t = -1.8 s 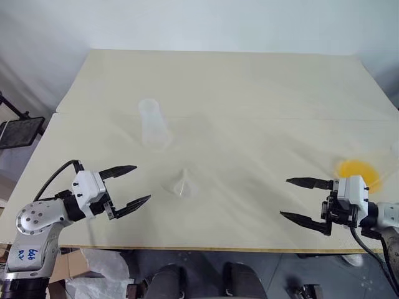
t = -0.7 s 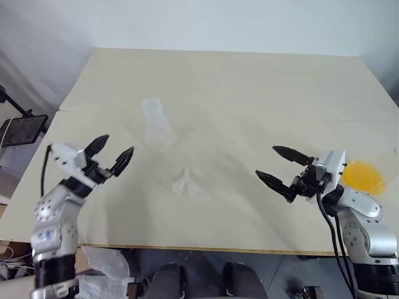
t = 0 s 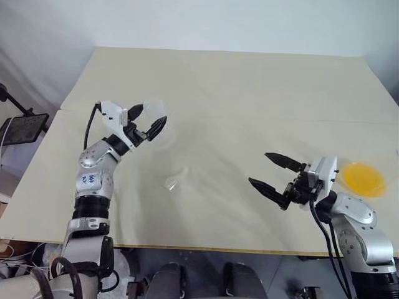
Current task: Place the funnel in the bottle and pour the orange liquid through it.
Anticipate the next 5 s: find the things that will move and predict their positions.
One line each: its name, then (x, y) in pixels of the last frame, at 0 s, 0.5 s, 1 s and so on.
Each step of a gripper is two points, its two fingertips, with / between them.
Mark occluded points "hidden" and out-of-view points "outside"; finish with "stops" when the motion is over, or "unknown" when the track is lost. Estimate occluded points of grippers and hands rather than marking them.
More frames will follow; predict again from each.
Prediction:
frosted plastic bottle: (155, 126) (156, 126) (202, 146) (239, 161) stops
clear plastic funnel: (175, 181) (167, 173) hidden hidden hidden (185, 189) (200, 187) (214, 185) (214, 185) (205, 185) (196, 186)
left gripper: (144, 105)/(166, 116) (148, 106)/(165, 111) (202, 126)/(213, 140) (246, 143)/(254, 163) (229, 124)/(237, 149) (212, 106)/(219, 134) (154, 145)/(166, 169) (121, 188)/(135, 212) (183, 187)/(196, 212) (188, 182)/(198, 202) (192, 178)/(199, 191)
right gripper: (264, 154)/(248, 178) (264, 158)/(247, 181) (286, 171)/(264, 194) (305, 184)/(279, 207) (303, 176)/(277, 200) (300, 169)/(275, 192) (279, 174)/(266, 206) (266, 186)/(263, 222) (287, 196)/(280, 230) (285, 197)/(276, 231) (282, 198)/(273, 232)

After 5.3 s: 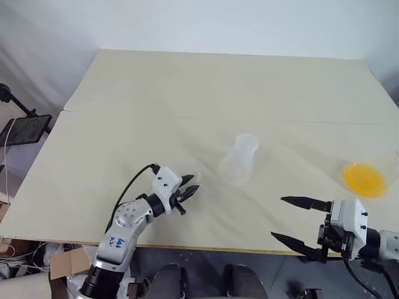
clear plastic funnel: (190, 186) (199, 160) (213, 125) (226, 131) (236, 132) (248, 134) stops
left gripper: (195, 175)/(199, 185) (206, 152)/(207, 157) (220, 121)/(222, 124) (233, 130)/(234, 133) (242, 131)/(243, 134) (245, 125)/(247, 135) (211, 128)/(213, 153) (186, 151)/(190, 178) (187, 149)/(193, 177) stops
right gripper: (281, 198)/(271, 232) (282, 192)/(268, 224) (285, 183)/(266, 212) (308, 161)/(279, 188) (317, 157)/(285, 181) (316, 162)/(284, 185) (352, 174)/(323, 191) (398, 186)/(383, 196) (398, 171)/(391, 180) (398, 146)/(391, 154) (398, 132)/(384, 139)

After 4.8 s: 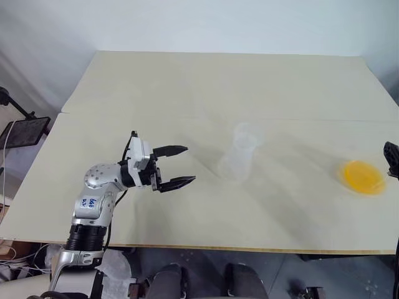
large clear juice bottle: (377, 166) (372, 161) (302, 128) (302, 116) (303, 107) (302, 102) (302, 97) (303, 93) (304, 87) (306, 85) (307, 83)
left gripper: (188, 148)/(196, 177) (187, 150)/(196, 178) (193, 147)/(202, 176) (197, 147)/(207, 175) (200, 147)/(210, 175) (202, 145)/(212, 174) (203, 144)/(214, 173) (205, 143)/(216, 171) (206, 144)/(218, 171) (208, 144)/(220, 172) (209, 145)/(223, 172)
right gripper: (398, 135)/(387, 142) (398, 127)/(379, 135) (314, 99)/(284, 115) (292, 96)/(273, 121) (282, 94)/(268, 122) (276, 94)/(266, 121) (271, 94)/(264, 120) (268, 92)/(264, 118) stops

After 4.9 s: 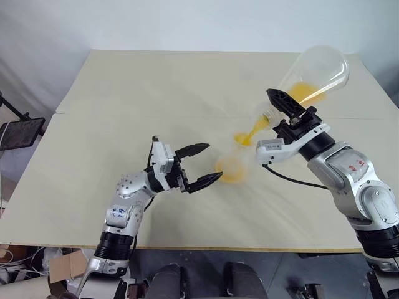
large clear juice bottle: (307, 83) (305, 83) (305, 82) (305, 80) (305, 78) (305, 76) (304, 75) (302, 77) (302, 87) (330, 118) (372, 157)
right gripper: (267, 90)/(266, 116) (265, 90)/(264, 116) (265, 89)/(264, 115) (266, 87)/(264, 113) (265, 86)/(263, 112) (264, 86)/(262, 112) (263, 85)/(261, 111) (261, 87)/(259, 113) (273, 84)/(262, 113) (335, 92)/(313, 114) (398, 125)/(378, 130)

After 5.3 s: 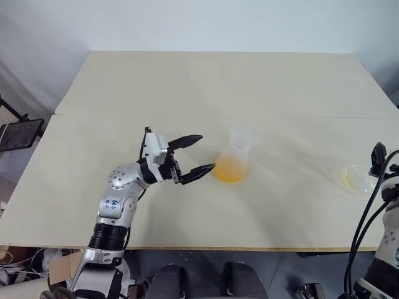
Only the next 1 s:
left gripper: (203, 136)/(216, 164) (198, 140)/(209, 168) (191, 145)/(201, 172)
right gripper: (398, 137)/(379, 142) (386, 121)/(357, 134) (369, 103)/(331, 124)

